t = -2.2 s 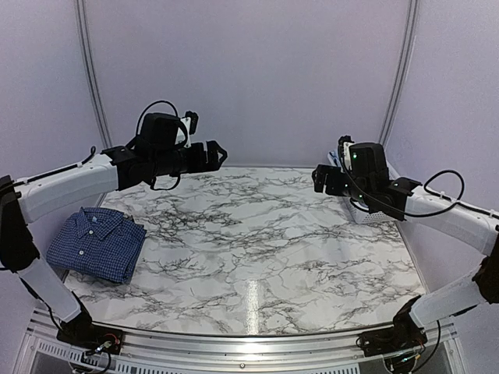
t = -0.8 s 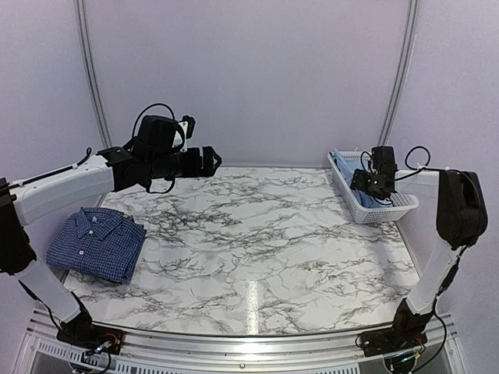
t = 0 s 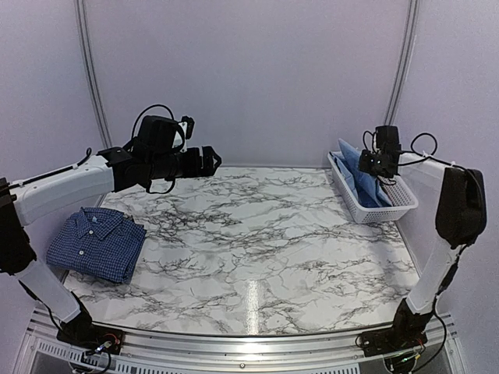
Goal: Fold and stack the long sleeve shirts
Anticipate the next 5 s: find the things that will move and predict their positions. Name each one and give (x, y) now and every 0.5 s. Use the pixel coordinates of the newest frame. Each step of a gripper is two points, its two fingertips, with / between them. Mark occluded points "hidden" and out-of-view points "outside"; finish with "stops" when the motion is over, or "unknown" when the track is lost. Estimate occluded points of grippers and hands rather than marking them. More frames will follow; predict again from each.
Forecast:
light blue long sleeve shirt: (360, 178) (313, 167) (262, 156) (245, 201) (249, 229) (249, 229) (249, 228) (247, 225) (242, 224) (243, 226) (246, 227)
robot's left gripper: (192, 164)/(220, 161) (192, 164)/(220, 161) (186, 163)/(215, 158) (186, 175)/(215, 171) (177, 227)/(204, 222) (186, 251)/(209, 246) (203, 246)/(204, 246) (189, 169)/(189, 169) (218, 101)/(218, 101) (263, 124)/(263, 124) (275, 123)/(275, 123)
robot's right gripper: (365, 164)/(365, 164) (344, 112)/(344, 112) (286, 48)/(286, 48) (306, 199)/(322, 198) (264, 210)/(287, 199) (267, 210)/(289, 199) (286, 215)/(298, 209) (297, 220)/(297, 220) (279, 244)/(279, 244) (271, 198)/(296, 191) (272, 167)/(296, 163)

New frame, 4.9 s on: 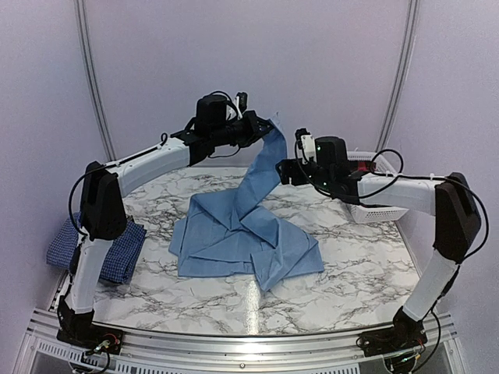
light blue long sleeve shirt: (246, 228) (247, 224) (252, 221) (260, 221) (261, 220) (263, 220) (265, 222) (268, 223) (257, 215) (240, 202) (232, 196)
robot's left gripper: (273, 127)/(273, 127) (268, 127)/(273, 123) (210, 168)/(224, 159) (194, 241)/(209, 237) (206, 240)/(216, 236) (202, 228)/(202, 228) (194, 207)/(201, 205) (191, 224)/(198, 220) (195, 201)/(195, 201) (187, 160)/(201, 153) (168, 181)/(187, 176)
robot's right gripper: (276, 167)/(301, 164) (280, 149)/(280, 149) (309, 135)/(309, 135) (317, 141)/(317, 141) (321, 142)/(321, 142) (330, 141)/(330, 141) (349, 168)/(349, 168) (351, 168)/(351, 168) (352, 155)/(352, 155) (344, 157)/(344, 157) (345, 159)/(345, 159)

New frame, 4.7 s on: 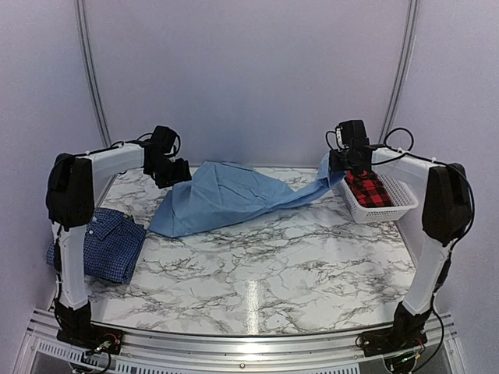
light blue long sleeve shirt: (232, 196) (233, 196) (233, 200) (238, 207) (244, 212) (248, 210) stops
robot's left gripper: (173, 183)/(190, 178) (172, 184)/(190, 179) (187, 190)/(187, 190) (247, 239)/(254, 239) (224, 219)/(243, 218) (221, 208)/(238, 207) (220, 215)/(229, 215) (217, 241)/(217, 241) (194, 247)/(207, 248) (212, 205)/(231, 205) (222, 212)/(234, 213)
robot's right gripper: (341, 160)/(341, 160) (343, 159)/(343, 159) (341, 161)/(341, 161) (332, 148)/(332, 148) (338, 130)/(338, 130) (313, 165)/(332, 163) (280, 190)/(298, 186) (266, 246)/(276, 242) (262, 294)/(272, 289) (270, 253)/(291, 250) (278, 247)/(300, 245)

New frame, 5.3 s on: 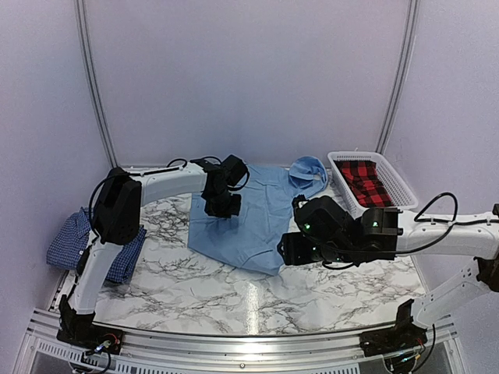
light blue long sleeve shirt: (248, 211) (248, 213) (247, 217) (247, 218) (247, 218) (246, 220) (242, 229) (242, 230) (244, 234) (243, 242) (243, 242)
robot's left gripper: (228, 216)/(228, 216) (221, 222)/(221, 222) (188, 276)/(191, 277) (188, 259)/(189, 259) (180, 273)/(202, 272) (192, 290)/(192, 290) (170, 302)/(175, 301) (175, 270)/(189, 269) (216, 279)/(227, 282) (198, 309)/(206, 312) (210, 263)/(224, 265)
robot's right gripper: (279, 247)/(300, 245) (281, 244)/(303, 241) (266, 244)/(287, 239) (240, 228)/(260, 221) (243, 243)/(261, 234) (274, 261)/(292, 251) (294, 259)/(313, 251) (261, 274)/(286, 261) (308, 287)/(335, 278) (277, 272)/(292, 269) (278, 279)/(284, 279)

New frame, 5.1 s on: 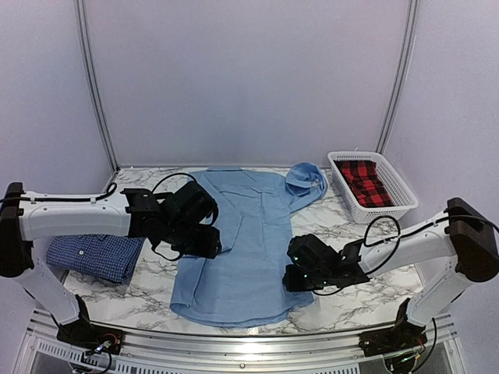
light blue long sleeve shirt: (243, 242) (258, 248) (275, 246) (278, 245) (278, 245) (278, 245) (278, 245) (278, 245) (276, 245) (273, 244) (270, 244)
robot's left gripper: (204, 247)/(220, 249) (191, 223)/(207, 223) (217, 215)/(231, 214) (214, 215)/(230, 214) (215, 214)/(227, 214) (214, 218)/(225, 218) (219, 220)/(219, 220) (212, 198)/(212, 198) (185, 184)/(185, 184) (162, 169)/(162, 169) (133, 162)/(133, 162)
robot's right gripper: (284, 281)/(290, 281) (314, 282)/(320, 283) (337, 273)/(343, 275) (335, 249)/(344, 251) (323, 249)/(332, 250) (320, 252)/(329, 253) (317, 254)/(326, 255) (274, 268)/(283, 267) (222, 298)/(238, 297) (211, 296)/(225, 297) (200, 302)/(205, 301)

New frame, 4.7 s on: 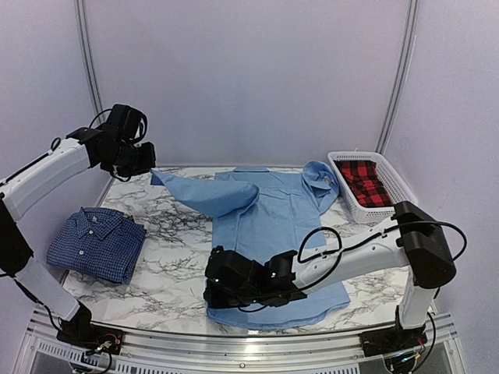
light blue long sleeve shirt: (271, 244) (269, 244) (265, 245) (254, 245) stops
robot's left gripper: (151, 165)/(151, 165) (112, 161)/(112, 161) (90, 155)/(90, 155) (87, 131)/(87, 131) (150, 165)/(151, 165) (194, 244)/(203, 244) (167, 231)/(183, 229) (147, 240)/(162, 236) (143, 240)/(158, 235) stops
robot's right gripper: (205, 296)/(211, 296) (206, 305)/(214, 303) (198, 297)/(221, 291) (230, 292)/(250, 289) (238, 285)/(257, 282) (250, 263)/(271, 262) (214, 259)/(231, 255) (195, 278)/(209, 269) (192, 295)/(203, 283) (194, 290)/(204, 280) (203, 279)/(203, 279)

